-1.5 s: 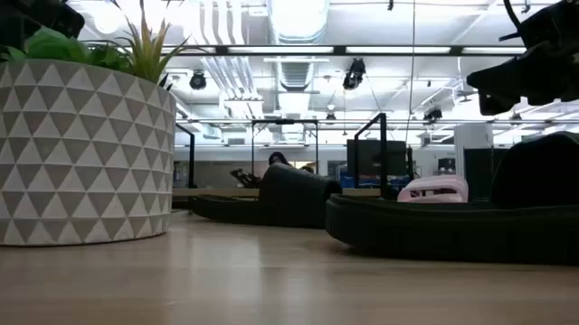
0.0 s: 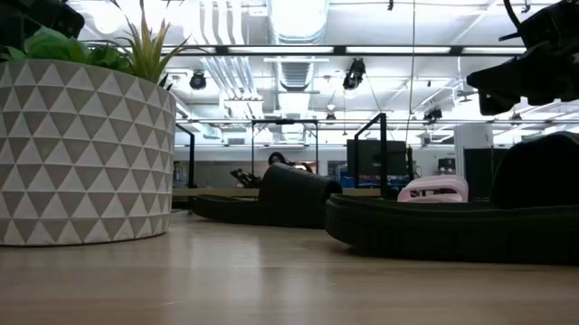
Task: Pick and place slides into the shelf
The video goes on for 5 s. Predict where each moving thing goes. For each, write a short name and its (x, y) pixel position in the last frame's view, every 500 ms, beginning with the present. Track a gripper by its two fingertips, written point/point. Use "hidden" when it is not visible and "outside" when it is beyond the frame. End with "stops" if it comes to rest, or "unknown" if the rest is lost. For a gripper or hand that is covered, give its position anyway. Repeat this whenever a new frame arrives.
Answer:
robot's left gripper: (138, 80)/(138, 80) (138, 80)/(138, 80) (138, 80)/(138, 80) (138, 80)/(138, 80) (138, 80)/(138, 80) (138, 80)/(138, 80) (138, 80)/(138, 80) (138, 80)/(138, 80) (138, 80)/(138, 80) (139, 79)/(139, 79) (146, 36)/(146, 36)
robot's right gripper: (468, 81)/(468, 81) (468, 81)/(468, 81) (468, 81)/(468, 81) (468, 81)/(468, 81) (468, 81)/(468, 81) (468, 81)/(468, 81) (468, 81)/(468, 81) (468, 81)/(468, 81) (468, 81)/(468, 81) (467, 75)/(467, 75) (447, 49)/(445, 51)

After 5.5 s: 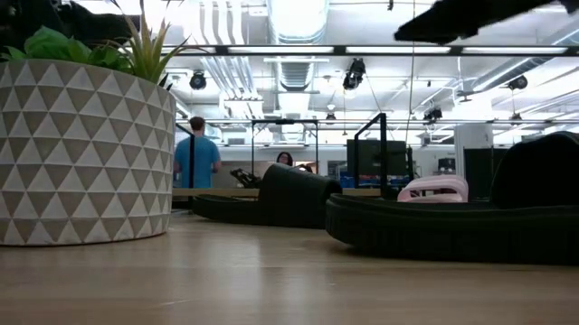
pink slide sandal: (433, 194) (433, 194) (433, 194) (435, 194) (438, 195) (440, 195) (440, 193) (437, 189) (434, 186) (413, 137) (393, 87)
robot's right gripper: (397, 36)/(392, 40) (408, 107)/(407, 105) (428, 163)/(427, 156) (431, 189)/(428, 178) (431, 188)/(429, 179) (443, 196)/(440, 187) (441, 194)/(438, 181) (439, 193)/(438, 187) (431, 171)/(431, 171) (424, 92)/(424, 92) (409, 33)/(409, 33)

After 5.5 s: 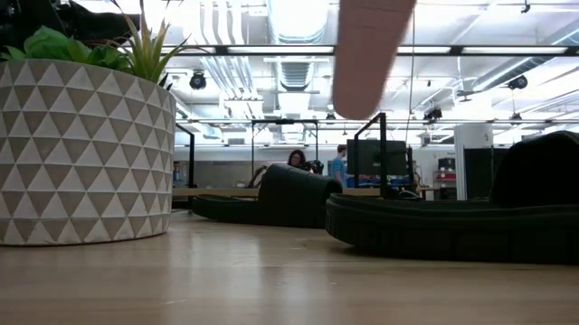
pink slide sandal: (372, 38) (321, 32) (275, 26) (258, 21) (261, 24) (255, 23) (256, 22) (249, 19) (236, 16) (220, 9) (203, 3)
robot's left gripper: (150, 29)/(147, 27) (150, 29)/(147, 28) (153, 31)/(150, 31) (173, 23)/(170, 27) (218, 41)/(217, 52) (234, 49)/(234, 62) (237, 44)/(237, 49) (232, 45)/(231, 49) (217, 40)/(217, 44) (214, 32)/(214, 36) outside

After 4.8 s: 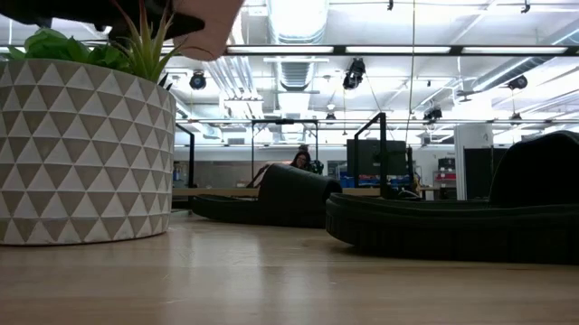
pink slide sandal: (211, 4) (191, 1) (189, 0) (200, 0) (203, 0) (203, 0) (206, 1) (210, 7) (213, 16) (218, 20) (224, 24)
robot's left gripper: (203, 15)/(202, 19) outside outside outside outside outside outside outside (193, 1)/(191, 8) outside/(181, 7) outside/(170, 5)
robot's right gripper: outside outside outside outside outside outside outside (241, 35)/(241, 32) (249, 52)/(249, 49) (254, 55)/(255, 52) (266, 56)/(267, 54)

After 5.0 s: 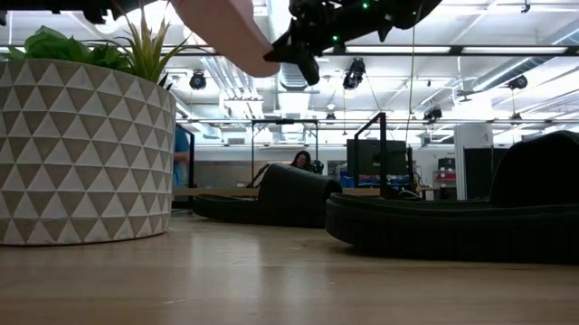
pink slide sandal: (224, 24) (239, 46) (247, 60) (246, 61) (247, 61) (247, 61) (237, 62) (211, 70) (224, 94) (224, 114) (213, 141)
robot's left gripper: outside/(170, 5) (187, 8)/(187, 20) (212, 13)/(214, 30) (208, 16)/(211, 34) (216, 32)/(218, 48) (218, 42)/(218, 43) (210, 41)/(210, 42) (201, 56)/(201, 57) (216, 82)/(217, 83) (217, 105)/(217, 106) (205, 132)/(205, 133)
robot's right gripper: (266, 56)/(267, 54) (281, 79)/(281, 77) (285, 87)/(285, 85) (286, 88)/(286, 86) (285, 86)/(285, 84) (285, 85)/(285, 83) (290, 77)/(293, 68) (292, 49)/(299, 43) (299, 33)/(307, 29) (300, 38)/(307, 34) (300, 41)/(308, 37)

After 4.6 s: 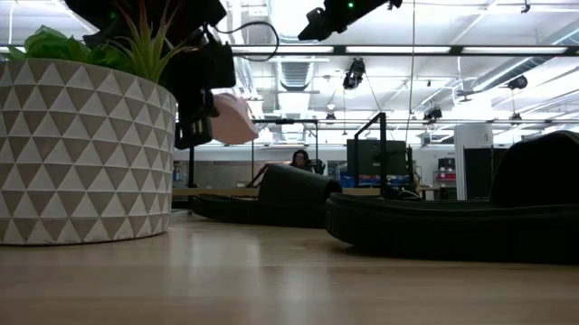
pink slide sandal: (223, 118) (210, 146) (210, 159) (208, 168) stops
robot's left gripper: (215, 108)/(215, 110) (203, 133)/(203, 134) (202, 139)/(202, 145) (204, 154)/(202, 168) (204, 146)/(201, 157) (204, 127)/(202, 135) (204, 142)/(201, 155) (206, 149)/(202, 163) (204, 149)/(200, 164) (204, 157)/(200, 172) (201, 161)/(200, 161)

